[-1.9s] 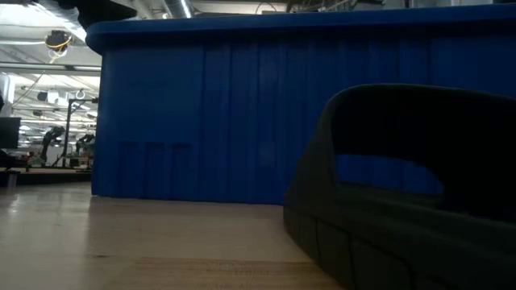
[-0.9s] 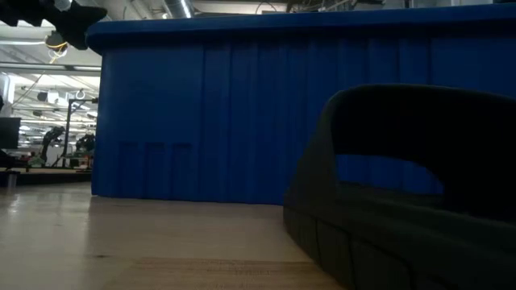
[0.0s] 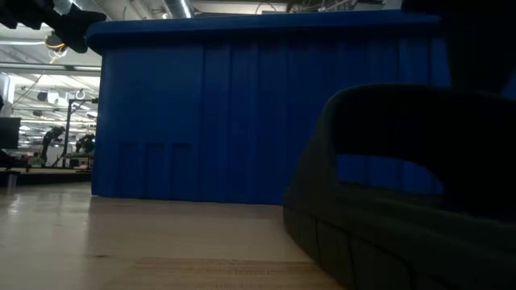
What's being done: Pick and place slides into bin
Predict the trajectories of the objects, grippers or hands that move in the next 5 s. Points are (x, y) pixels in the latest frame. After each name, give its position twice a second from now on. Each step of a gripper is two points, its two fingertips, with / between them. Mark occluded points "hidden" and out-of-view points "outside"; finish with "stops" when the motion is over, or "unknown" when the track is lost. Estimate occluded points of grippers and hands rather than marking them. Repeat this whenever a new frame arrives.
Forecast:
dark slide sandal: (419, 193) (405, 197) (397, 140) (390, 83) (369, 32) (233, 2) (237, 8) (242, 16) hidden hidden hidden
left gripper: (106, 16)/(104, 20) (102, 23)/(100, 28) (101, 23)/(99, 28) (100, 23)/(99, 28) (98, 23)/(98, 29) (85, 10)/(97, 27) (86, 7)/(97, 34) (97, 17)/(98, 45) stops
right gripper: (468, 117)/(488, 109) (391, 129)/(411, 125) outside outside outside outside outside (236, 31)/(256, 35) (231, 73)/(251, 77) (235, 77)/(256, 81) (243, 83)/(263, 87)

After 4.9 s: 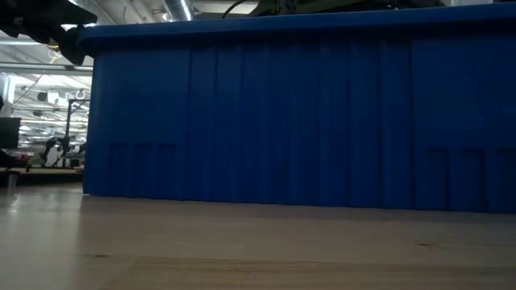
right gripper: (242, 81)/(262, 85) (248, 93)/(268, 97) (252, 104)/(272, 108) (255, 111)/(275, 115) (258, 117)/(278, 121) (258, 120)/(278, 124) (258, 121)/(278, 125) (257, 121)/(279, 125) (251, 120)/(285, 124) (246, 112)/(290, 116) (246, 80)/(290, 82)

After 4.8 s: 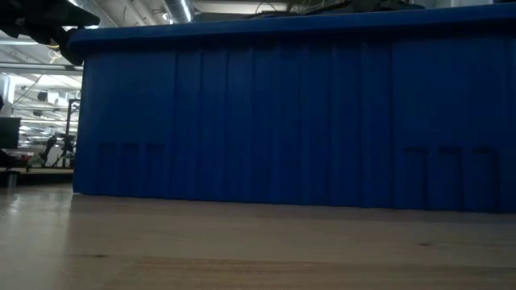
left gripper: (100, 20)/(99, 47) (100, 20)/(99, 47) (102, 16)/(100, 43) (113, 21)/(104, 44) (119, 28)/(107, 44) (123, 12)/(112, 18) (147, 14)/(132, 22) (134, 21)/(119, 20) (105, 18)/(89, 16) (101, 47)/(93, 52) (101, 58)/(94, 63)
right gripper: (246, 101)/(290, 105) (247, 50)/(289, 47) outside outside outside outside outside outside outside outside outside

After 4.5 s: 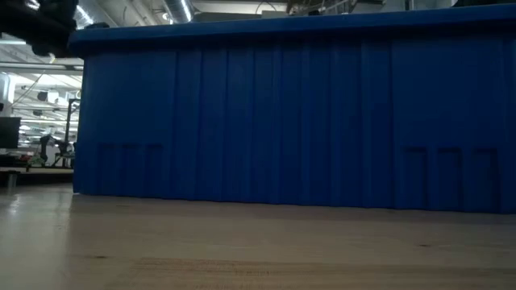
left gripper: (101, 47)/(93, 52) (101, 58)/(94, 63) (101, 69)/(96, 75) stops

